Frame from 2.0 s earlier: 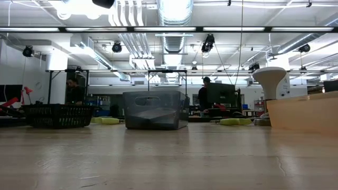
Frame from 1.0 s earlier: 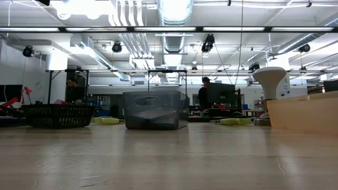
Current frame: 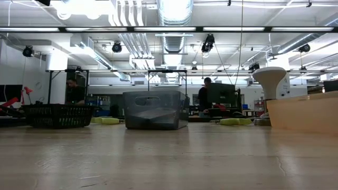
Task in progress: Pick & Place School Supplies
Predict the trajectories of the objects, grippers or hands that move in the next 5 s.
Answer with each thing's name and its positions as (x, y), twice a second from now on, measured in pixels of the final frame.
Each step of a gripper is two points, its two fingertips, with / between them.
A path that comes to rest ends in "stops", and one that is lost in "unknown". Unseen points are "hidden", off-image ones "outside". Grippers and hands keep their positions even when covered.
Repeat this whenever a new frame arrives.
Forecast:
green marker: hidden hidden hidden hidden hidden (117, 37) (89, 65) (67, 96) hidden hidden hidden
robot's left gripper: outside outside outside outside outside (127, 32)/(124, 31) (98, 57)/(99, 57) (76, 89)/(78, 91) (65, 103)/(67, 105) (65, 103)/(67, 105) (67, 101)/(71, 105)

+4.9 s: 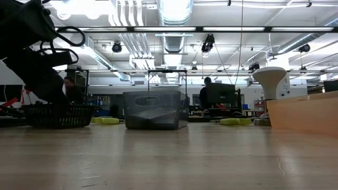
robot's left gripper: (67, 102)/(70, 105) (77, 89)/(79, 94) (97, 51)/(102, 50) (100, 47)/(103, 47) (99, 48)/(102, 46) (104, 42)/(107, 40) (116, 26)/(119, 25) (114, 35)/(120, 35) (110, 43)/(118, 40) (100, 66)/(108, 65) (121, 77)/(128, 72)
robot's right gripper: outside outside outside outside outside outside (237, 21)/(244, 25) (229, 12)/(235, 21) (228, 2)/(233, 11) (226, 12)/(232, 18) (224, 15)/(232, 21)

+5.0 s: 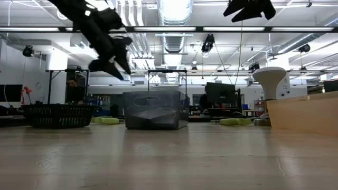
robot's left gripper: (121, 77)/(128, 72) (148, 73)/(155, 67) (152, 71)/(160, 65) (153, 71)/(161, 64) (152, 61)/(161, 56) (156, 68)/(166, 62) (164, 84)/(174, 81) (162, 99)/(172, 97) (161, 113)/(172, 111) (161, 114)/(172, 112) (159, 121)/(170, 118)

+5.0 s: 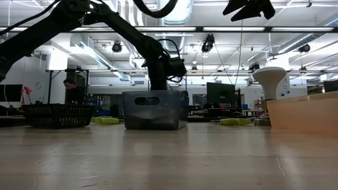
robot's left gripper: (159, 121)/(170, 118) (163, 120)/(174, 117) (157, 122)/(169, 120) (147, 122)/(158, 122) (145, 113)/(156, 113) (156, 113)/(167, 111) (153, 120)/(164, 119) (153, 120)/(164, 119) (149, 117)/(160, 117) (151, 115)/(162, 114) (171, 111)/(181, 107)

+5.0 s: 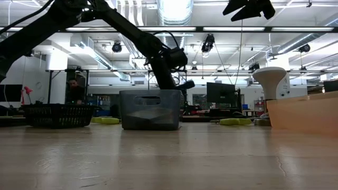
robot's left gripper: (171, 111)/(181, 107) (163, 119)/(173, 116) (156, 121)/(166, 119) (139, 119)/(149, 119) (134, 108)/(145, 109) (125, 112)/(136, 114) (127, 121)/(138, 121) (128, 120)/(139, 121) (129, 121)/(136, 121) (131, 119)/(136, 119) (130, 97)/(135, 98)

